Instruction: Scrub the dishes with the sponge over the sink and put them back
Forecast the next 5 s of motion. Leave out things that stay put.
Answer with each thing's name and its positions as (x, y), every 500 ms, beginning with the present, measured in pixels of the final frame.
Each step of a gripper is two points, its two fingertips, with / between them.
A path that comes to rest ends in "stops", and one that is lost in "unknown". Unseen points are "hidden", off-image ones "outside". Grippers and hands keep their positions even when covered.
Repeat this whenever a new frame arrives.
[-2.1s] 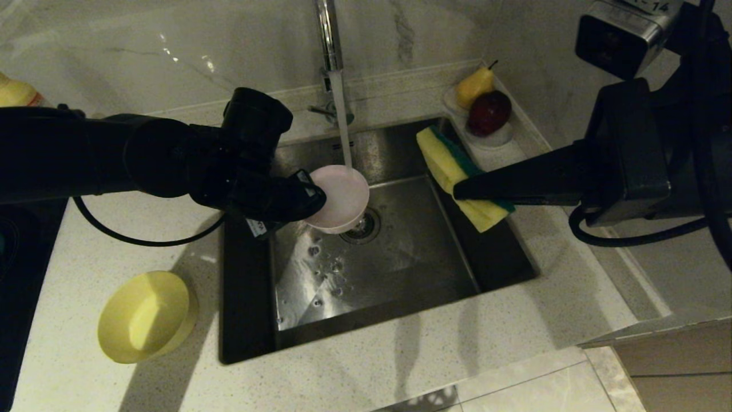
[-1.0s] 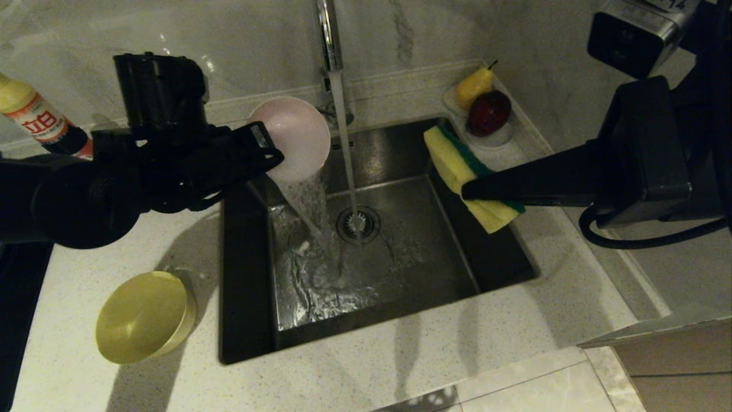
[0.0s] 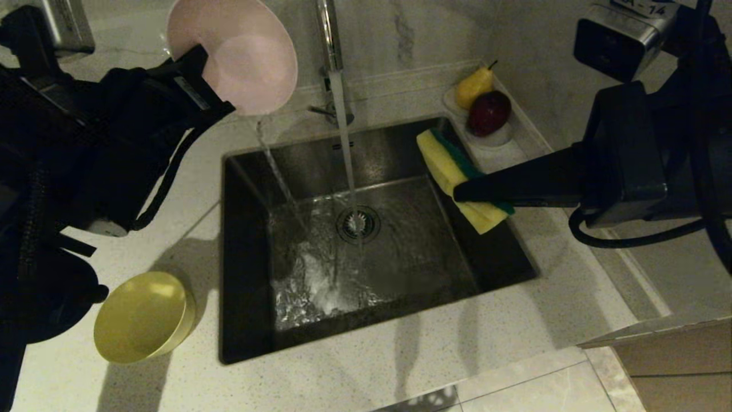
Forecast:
pink bowl: (232, 51) (220, 44) (226, 111) (120, 97) (46, 141) (29, 193) (57, 237) (65, 239) stops
yellow and green sponge: (464, 181) (457, 187) (463, 187) (483, 193) (490, 194) (489, 202) (485, 207) stops
robot's left gripper: (200, 56)/(201, 55) (185, 40)/(186, 40) (205, 118)/(206, 117) (89, 128)/(90, 128) (5, 173)/(6, 172) outside (28, 269)/(28, 269) (41, 274)/(42, 273) (20, 274)/(43, 241) outside (38, 276)/(39, 275)
robot's right gripper: (458, 199)/(459, 200) (451, 205)/(452, 205) (458, 203)/(459, 203) (480, 210)/(481, 210) (488, 210)/(488, 210) (485, 219)/(486, 219) (481, 224)/(482, 224) (486, 227)/(486, 227) (486, 225)/(487, 226) (485, 225)/(486, 225) (481, 229)/(481, 230)

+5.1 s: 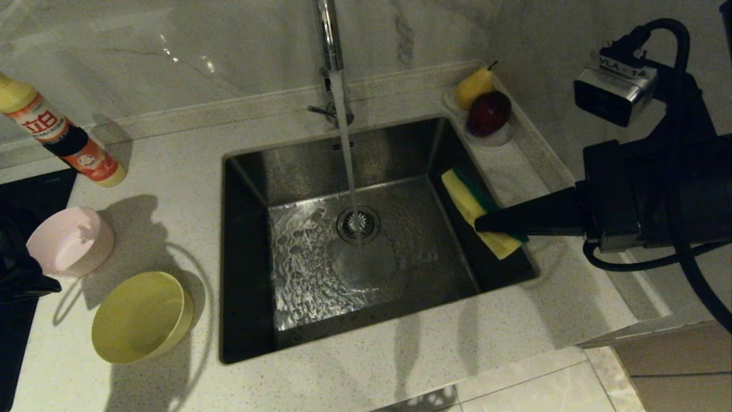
yellow bowl: (144, 317) (144, 317) (144, 317) (144, 317) (142, 314) (133, 303) (127, 274) (166, 217) (262, 206) (317, 210) (336, 211)
yellow and green sponge: (484, 213) (484, 216) (486, 215) (488, 212) (491, 210) (497, 208) (501, 210) (502, 218) stops
robot's left gripper: (46, 291)/(53, 286) (37, 330)/(87, 300) (48, 354)/(113, 315) (58, 366)/(126, 324) (61, 369)/(131, 326) (84, 361)/(114, 341) (98, 307)/(99, 306) (139, 241)/(139, 240) (240, 226)/(240, 226) (295, 229)/(296, 229) (307, 229)/(308, 229)
robot's right gripper: (481, 229)/(481, 230) (481, 232)/(481, 233) (483, 232)/(483, 233) (485, 228)/(485, 228) (487, 228)/(488, 228) (493, 225)/(494, 225) (496, 227)/(497, 228) (498, 239)/(499, 240) stops

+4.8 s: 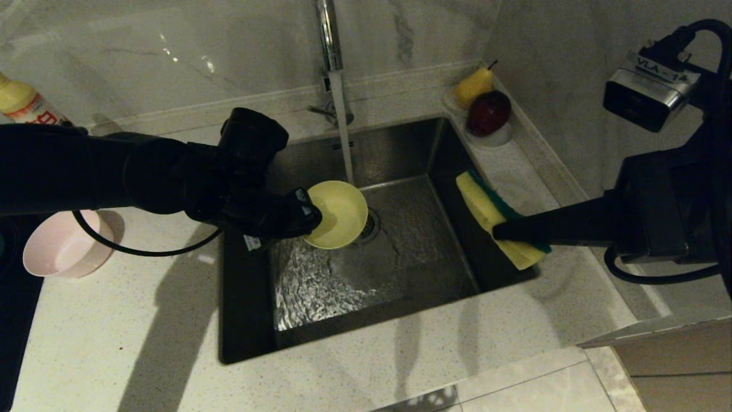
yellow bowl: (333, 214) (341, 206) (345, 207) (338, 205) (307, 175) (288, 155) (269, 133) (273, 139) (290, 164) (306, 187) (320, 207)
yellow and green sponge: (502, 220) (500, 223) (498, 225) (501, 223) (501, 222) (494, 218) (485, 220) (452, 214) (404, 200) (368, 198) (347, 212)
robot's left gripper: (304, 232)/(305, 231) (313, 223)/(314, 222) (317, 223)/(318, 223) (309, 223)/(309, 222) (275, 187)/(276, 187) (257, 158)/(258, 158) (229, 125)/(230, 125) (232, 142)/(233, 142) (244, 167)/(245, 166) (276, 187)/(277, 187) (280, 199)/(281, 199)
robot's right gripper: (498, 237)/(499, 238) (497, 241)/(498, 242) (495, 244)/(496, 245) (498, 242)/(499, 243) (498, 240)/(499, 240) (491, 232)/(491, 232) (480, 239)/(481, 239) (465, 243)/(465, 243) (406, 210)/(407, 210) (349, 219)/(351, 220) (342, 231)/(343, 231)

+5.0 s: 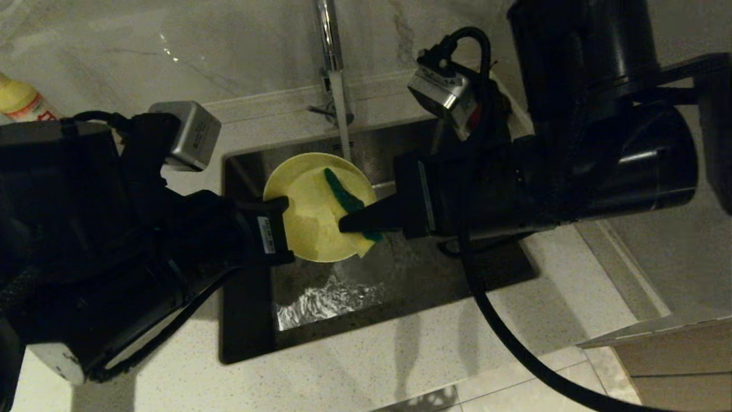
yellow bowl: (320, 207) (324, 221) (324, 229) (325, 228) (325, 216) (327, 203) (332, 190) (326, 185) (326, 195) (320, 190) (319, 198)
yellow and green sponge: (347, 212) (340, 207) (333, 206) (341, 208) (348, 219) (342, 233) (321, 250) (325, 262) (347, 216) (353, 210) (351, 193)
robot's left gripper: (280, 199)/(281, 199) (282, 212)/(283, 213) (283, 219)/(284, 219) (284, 218)/(284, 218) (283, 211)/(284, 211) (286, 191)/(287, 191) (290, 185)/(291, 185) (285, 180)/(286, 180) (285, 189)/(286, 189) (279, 186)/(280, 186) (278, 193)/(279, 193)
robot's right gripper: (342, 231)/(343, 231) (337, 216)/(339, 216) (322, 212)/(324, 212) (344, 209)/(346, 210) (357, 229)/(358, 229) (337, 256)/(339, 256) (306, 267)/(308, 267) (316, 281)/(317, 281) (342, 235)/(344, 235) (359, 227)/(360, 227) (361, 205)/(362, 205)

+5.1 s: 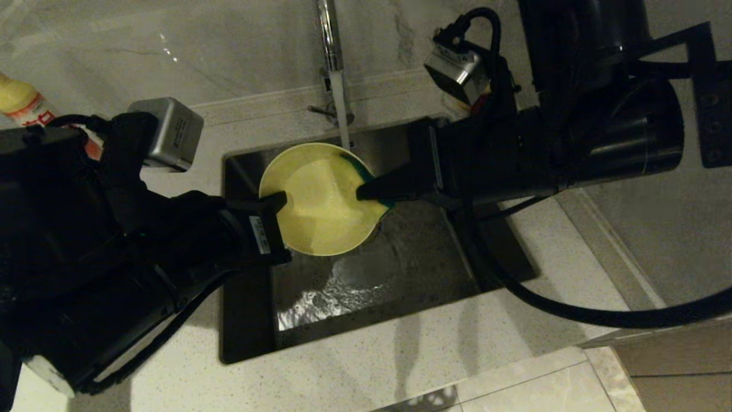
yellow bowl: (319, 199) (320, 208) (317, 219) (309, 222) (322, 218) (340, 218) (343, 213) (338, 221) (311, 208) (295, 168) (285, 145)
yellow and green sponge: (351, 191) (338, 171) (362, 148) (454, 108) (490, 116) (506, 128) (505, 143) (506, 153) (503, 166) (498, 174) (499, 182)
robot's left gripper: (278, 196)/(279, 196) (279, 204)/(280, 204) (278, 215)/(279, 215) (270, 229)/(271, 229) (299, 231)/(300, 231) (312, 237)/(313, 236) (313, 224)/(313, 224) (308, 235)/(309, 235) (281, 225)/(281, 224) (262, 171)/(262, 171) (241, 126)/(241, 126)
robot's right gripper: (361, 197)/(363, 197) (345, 158)/(346, 159) (344, 150)/(346, 150) (450, 107)/(450, 108) (504, 148)/(505, 149) (508, 149)/(508, 150) (497, 163)/(497, 164) (500, 171)/(501, 172) (498, 184)/(498, 184) (494, 191)/(495, 192) (493, 197)/(494, 198)

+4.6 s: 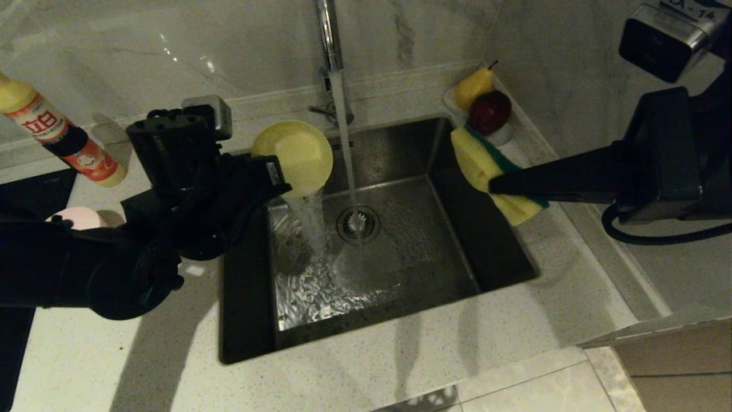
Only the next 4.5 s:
yellow bowl: (292, 159) (284, 142) (276, 125) (258, 138) (239, 173) (174, 217) (110, 262) (107, 287) (113, 293) (115, 298)
yellow and green sponge: (498, 175) (499, 184) (501, 192) (509, 192) (519, 191) (522, 192) (524, 193) (519, 196) stops
robot's left gripper: (257, 158)/(258, 158) (238, 122)/(239, 122) (235, 118)/(236, 118) (219, 128)/(220, 128) (202, 176)/(203, 176) (97, 238)/(97, 237) (72, 300)/(73, 300) (65, 327)/(66, 326) (80, 330)/(81, 329) (59, 334)/(93, 296)
robot's right gripper: (494, 191)/(494, 192) (494, 199)/(495, 199) (498, 208)/(499, 209) (505, 203)/(506, 203) (516, 207)/(516, 207) (521, 213)/(522, 213) stops

